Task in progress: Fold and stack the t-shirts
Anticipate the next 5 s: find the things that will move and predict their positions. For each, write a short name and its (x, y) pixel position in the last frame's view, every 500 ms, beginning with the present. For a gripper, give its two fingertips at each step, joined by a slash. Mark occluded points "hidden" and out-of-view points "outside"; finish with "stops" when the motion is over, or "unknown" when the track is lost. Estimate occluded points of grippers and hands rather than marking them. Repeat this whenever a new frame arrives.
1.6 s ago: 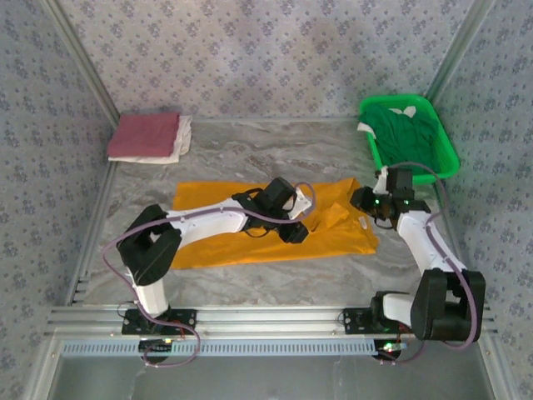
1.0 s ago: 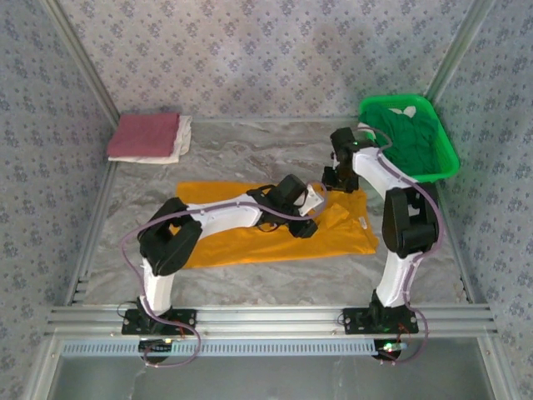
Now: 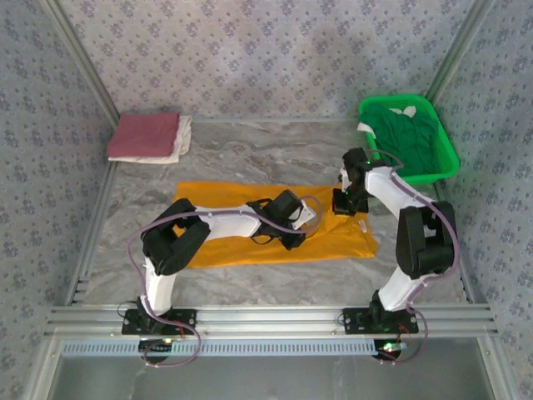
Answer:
robot's left gripper: (301, 240)/(302, 241) (298, 235)/(304, 241) (294, 217)/(301, 224) (286, 217)/(293, 223) (280, 214)/(287, 219) (274, 214)/(281, 218) (247, 195)/(256, 198) (222, 194)/(232, 195) (244, 199)/(253, 206) (248, 200)/(248, 200) (248, 199)/(251, 202)
robot's right gripper: (338, 214)/(339, 214) (334, 202)/(342, 203) (325, 199)/(336, 199) (330, 207)/(331, 207) (337, 207)/(338, 207) (350, 228)/(351, 228) (348, 230)/(357, 233) (323, 194)/(333, 197) (318, 195)/(327, 198) (319, 195)/(327, 198) (326, 203)/(332, 206)

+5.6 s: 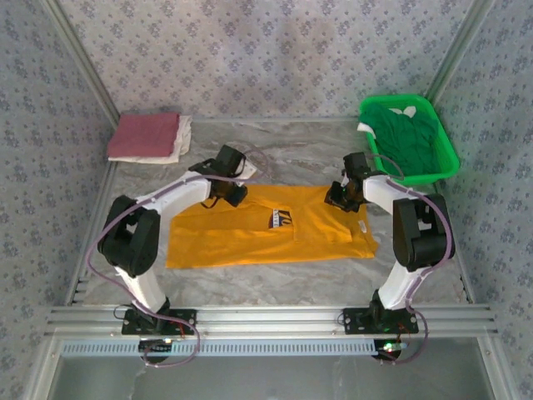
orange t-shirt: (269, 224) (269, 224) (270, 225) (266, 228) (266, 228) (261, 227) (254, 216) (252, 213) stops
robot's left gripper: (236, 192)/(241, 195) (244, 193)/(248, 194) (235, 215)/(237, 215) (234, 210)/(238, 211) (217, 200)/(221, 199) (200, 214)/(204, 213) (196, 218)/(199, 216) (204, 205)/(207, 204) (206, 212)/(209, 211) (216, 230)/(219, 229) (216, 202)/(218, 201)
robot's right gripper: (328, 202)/(335, 205) (330, 201)/(335, 204) (330, 194)/(336, 197) (321, 174)/(328, 178) (332, 185)/(339, 187) (323, 196)/(330, 199) (299, 157)/(305, 161) (307, 173)/(314, 176) (301, 183)/(307, 185) (291, 159)/(297, 162) (301, 161)/(309, 164)

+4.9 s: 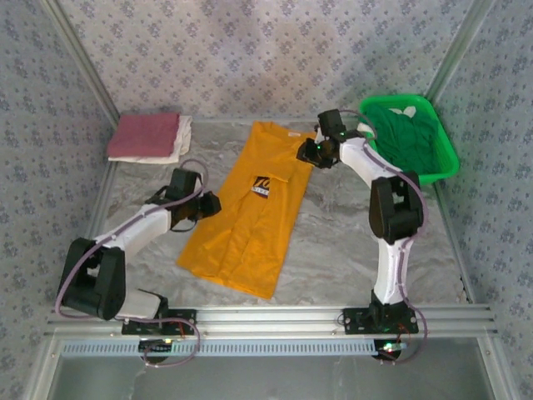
orange t-shirt: (253, 209) (253, 209) (257, 204) (258, 197) stops
robot's left gripper: (215, 207)/(218, 206) (218, 210)/(221, 209) (227, 216)/(229, 215) (230, 206)/(232, 204) (187, 210)/(199, 203) (192, 255)/(205, 248) (200, 257)/(213, 251) (205, 260)/(215, 255) (206, 260)/(211, 258) (222, 259)/(222, 259) (222, 258)/(222, 258)
robot's right gripper: (300, 158)/(307, 161) (299, 181)/(307, 184) (290, 168)/(297, 171) (292, 160)/(300, 163) (294, 192)/(305, 193) (294, 228)/(307, 227) (295, 230)/(308, 229) (295, 230)/(308, 230) (295, 234)/(307, 233) (294, 250)/(306, 253) (291, 260)/(303, 263)

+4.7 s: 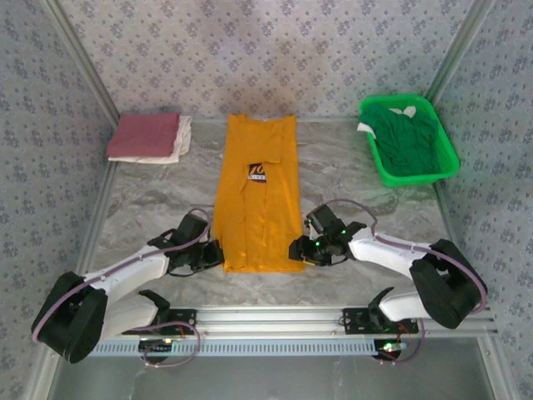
orange t-shirt: (259, 197) (259, 197) (259, 197) (259, 197) (259, 198) (260, 188) (261, 179) (261, 173) stops
robot's left gripper: (223, 259)/(223, 259) (222, 260)/(222, 260) (221, 260)/(221, 260) (220, 262)/(220, 262) (220, 260)/(220, 260) (222, 264)/(222, 264) (223, 213)/(223, 213) (220, 185)/(220, 185) (216, 153)/(225, 151) (229, 201)/(237, 200) (231, 206)/(238, 204)
robot's right gripper: (291, 257)/(303, 260) (292, 259)/(304, 262) (292, 260)/(304, 263) (294, 260)/(306, 263) (293, 262)/(294, 262) (299, 261)/(300, 261) (297, 210)/(297, 210) (298, 186)/(298, 186) (304, 150)/(312, 155) (286, 193)/(290, 194) (285, 201)/(288, 202)

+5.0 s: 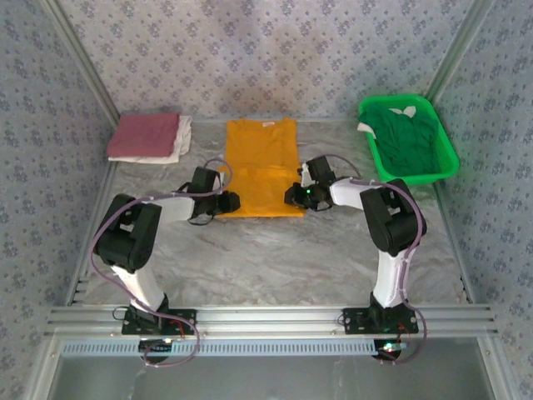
orange t-shirt: (261, 170) (259, 182) (259, 182) (259, 182) (259, 182) (259, 182) (259, 182) (258, 183) (259, 189) (264, 206) (265, 197)
robot's left gripper: (231, 206)/(238, 204) (220, 218)/(229, 215) (202, 225)/(213, 219) (210, 229)/(218, 225) (215, 226)/(215, 226) (216, 227)/(216, 227) (216, 227)/(216, 227) (216, 226)/(216, 226) (214, 232)/(214, 232) (220, 248)/(220, 248) (220, 193)/(220, 193)
robot's right gripper: (285, 201)/(288, 202) (291, 212)/(296, 214) (290, 202)/(296, 204) (289, 205)/(295, 207) (293, 213)/(300, 215) (293, 226)/(302, 229) (293, 227)/(303, 231) (296, 230)/(298, 231) (300, 231)/(300, 231) (307, 246)/(308, 246) (313, 192)/(314, 192)

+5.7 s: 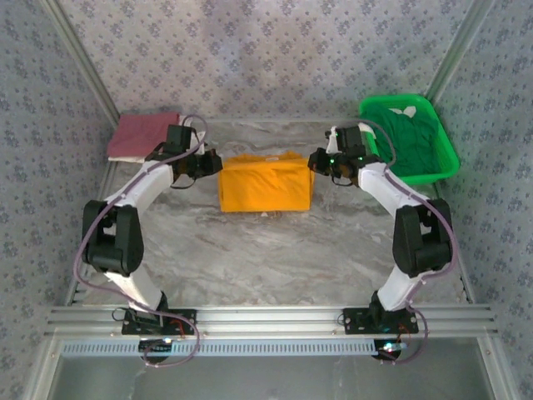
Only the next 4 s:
orange t-shirt: (266, 183) (266, 181) (266, 181) (266, 182) (267, 182) (268, 182) (249, 168) (225, 151) (201, 134)
robot's left gripper: (221, 166)/(221, 166) (214, 149)/(225, 146) (232, 174)/(240, 172) (230, 183)/(237, 181) (221, 181)/(233, 177) (227, 187)/(240, 183) (241, 184)/(241, 184) (206, 164)/(206, 164) (185, 120)/(185, 120)
robot's right gripper: (309, 163)/(310, 163) (303, 145)/(311, 149) (289, 162)/(291, 163) (290, 183)/(292, 184) (288, 165)/(293, 166) (287, 165)/(295, 167) (294, 168)/(301, 171) (294, 169)/(306, 172) (289, 168)/(304, 171)

